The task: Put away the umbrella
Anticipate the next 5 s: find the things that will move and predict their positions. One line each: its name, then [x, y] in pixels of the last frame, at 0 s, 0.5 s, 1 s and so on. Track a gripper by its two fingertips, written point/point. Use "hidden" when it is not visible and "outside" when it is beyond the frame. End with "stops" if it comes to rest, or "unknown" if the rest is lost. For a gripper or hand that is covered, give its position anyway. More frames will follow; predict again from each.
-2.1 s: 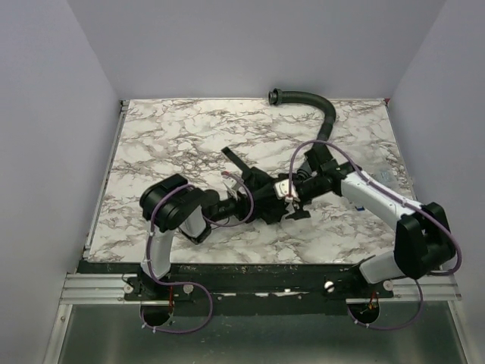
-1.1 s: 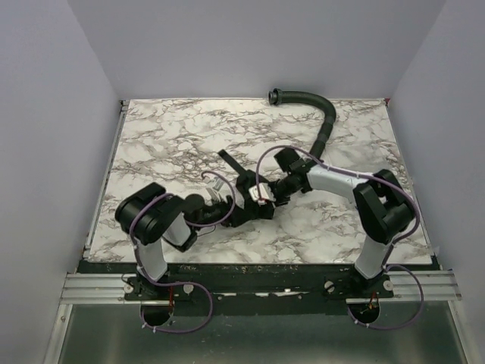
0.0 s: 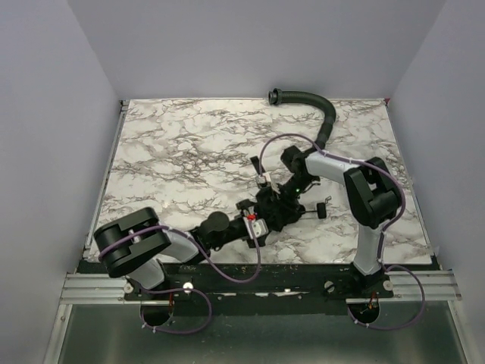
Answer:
black folding umbrella: [280, 208] [292, 217] [305, 221] [304, 212] [298, 210] [293, 209] [291, 208] [286, 206] [287, 202] stops
robot's left gripper: [262, 204]/[271, 230] [277, 218]/[280, 238] [293, 231]/[293, 232] [294, 223]/[294, 223] [288, 217]/[288, 218] [287, 217]/[287, 217] [287, 216]/[287, 217] [281, 214]/[285, 215] [247, 205]/[261, 216] [266, 212]/[273, 239] [279, 207]/[282, 221]
robot's right gripper: [280, 227]/[279, 221] [287, 236]/[287, 233] [298, 235]/[298, 227] [311, 184]/[313, 169] [308, 219]/[301, 193] [304, 221]/[296, 197] [305, 236]/[297, 211] [296, 220]/[293, 211] [290, 218]/[288, 210] [286, 219]/[284, 211] [285, 219]/[284, 212]

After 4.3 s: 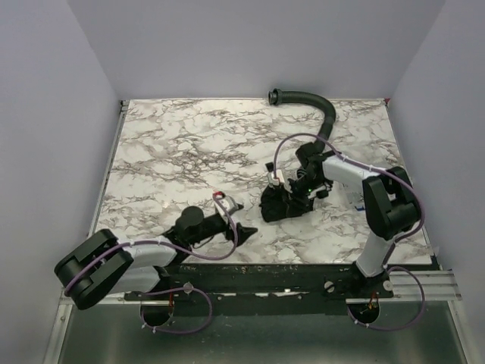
black folding umbrella: [289, 200] [289, 201] [291, 200] [295, 196] [289, 194] [287, 196] [288, 200] [290, 206] [292, 215] [295, 215] [294, 210]
robot's left gripper: [245, 206]/[258, 228] [276, 204]/[280, 229] [280, 212]/[280, 215] [282, 205]/[284, 207] [282, 202]/[283, 203] [282, 206]/[283, 207] [256, 200]/[271, 210] [258, 220]/[265, 246] [275, 204]/[277, 228] [282, 219]/[282, 227] [282, 212]/[285, 220]
robot's right gripper: [287, 218]/[285, 211] [285, 219]/[284, 212] [285, 220]/[284, 209] [304, 194]/[305, 172] [300, 213]/[296, 187] [293, 209]/[290, 197] [288, 208]/[287, 202] [285, 214]/[284, 208] [285, 225]/[284, 220] [291, 225]/[290, 216] [306, 204]/[304, 181]

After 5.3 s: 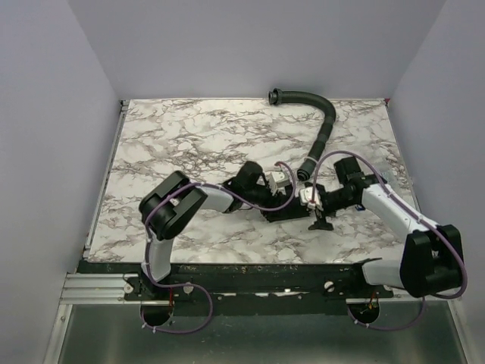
black folding umbrella: [292, 206] [293, 206] [289, 210] [293, 214] [290, 221] [294, 224] [296, 213] [292, 212] [290, 212] [284, 214] [283, 216]
robot's left gripper: [282, 213]/[285, 219] [286, 215]/[288, 219] [276, 212]/[284, 220] [244, 200]/[258, 216] [275, 209]/[279, 236] [288, 226]/[288, 234] [287, 216]/[289, 222] [285, 215]/[287, 219] [285, 219]/[287, 222] [268, 209]/[279, 219] [238, 204]/[252, 224]
robot's right gripper: [308, 227]/[302, 201] [303, 226]/[296, 202] [294, 219]/[292, 210] [293, 222]/[291, 214] [292, 231]/[291, 225] [294, 235]/[293, 230] [298, 202]/[299, 187] [307, 225]/[301, 198] [299, 229]/[291, 207] [289, 222]/[286, 213] [284, 223]/[282, 216]

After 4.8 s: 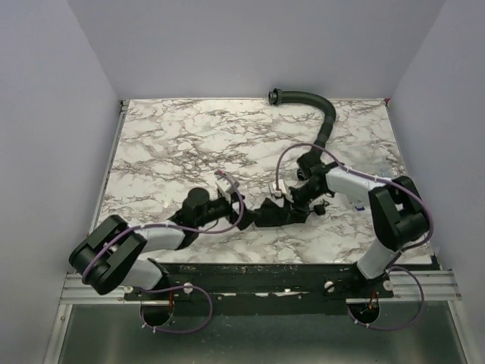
robot's left gripper: [246, 197]/[261, 213] [260, 204]/[267, 232] [275, 217]/[274, 237] [277, 219]/[278, 225] [278, 217]/[279, 221] [280, 219]/[281, 222] [276, 219]/[279, 223] [244, 185]/[259, 200] [260, 212]/[265, 240] [272, 217]/[272, 223] [287, 211]/[288, 211]
robot's right gripper: [286, 222]/[284, 214] [281, 226]/[281, 221] [282, 229]/[282, 225] [293, 211]/[294, 198] [300, 220]/[294, 196] [294, 229]/[287, 203] [286, 224]/[284, 216] [284, 225]/[283, 218] [281, 226]/[280, 220] [282, 225]/[281, 219] [291, 199]/[293, 177]

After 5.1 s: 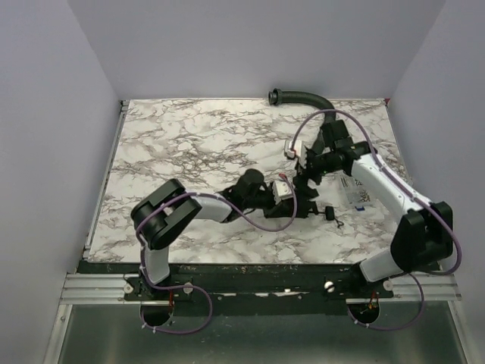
black folding umbrella: [294, 208] [294, 206] [294, 209] [293, 214] [288, 217] [283, 220] [283, 221] [289, 223] [286, 212] stops
robot's left gripper: [287, 210]/[287, 210] [286, 210]/[286, 210] [287, 213]/[287, 213] [287, 218]/[288, 218] [261, 213]/[272, 223] [255, 220]/[263, 245] [273, 215]/[277, 242] [279, 222]/[280, 231] [275, 214]/[279, 221] [277, 216]/[280, 220] [279, 217]/[282, 220]
robot's right gripper: [292, 194]/[295, 169] [296, 205]/[298, 178] [299, 223]/[296, 196] [296, 226]/[294, 216] [290, 225]/[288, 217] [285, 228]/[282, 221] [286, 231]/[283, 224] [289, 232]/[285, 220] [299, 196]/[298, 170] [298, 225]/[291, 199] [294, 225]/[288, 200]

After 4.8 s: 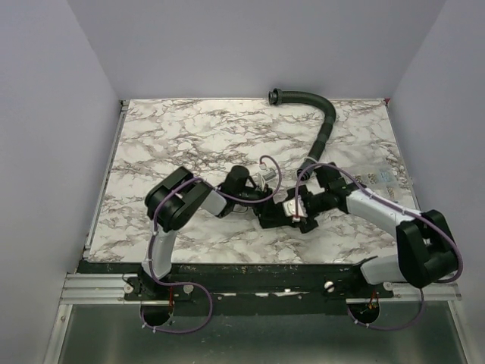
black folding umbrella: [286, 213] [286, 213] [285, 213] [284, 214] [283, 215] [283, 215] [283, 215] [282, 214] [280, 213] [277, 211] [275, 208]
robot's left gripper: [279, 218]/[282, 221] [277, 217]/[280, 220] [276, 217]/[279, 220] [275, 219]/[278, 221] [274, 218]/[278, 221] [274, 218]/[278, 220] [274, 217]/[278, 220] [274, 218]/[278, 220] [275, 217]/[279, 219] [261, 212]/[269, 214] [232, 203]/[247, 220]
robot's right gripper: [294, 224]/[286, 200] [292, 220]/[293, 193] [293, 216]/[300, 202] [294, 211]/[295, 208] [286, 220]/[286, 220] [281, 230]/[284, 230] [299, 228]/[298, 208] [293, 230]/[285, 204] [288, 221]/[283, 204] [281, 216]/[278, 206] [280, 216]/[276, 207]

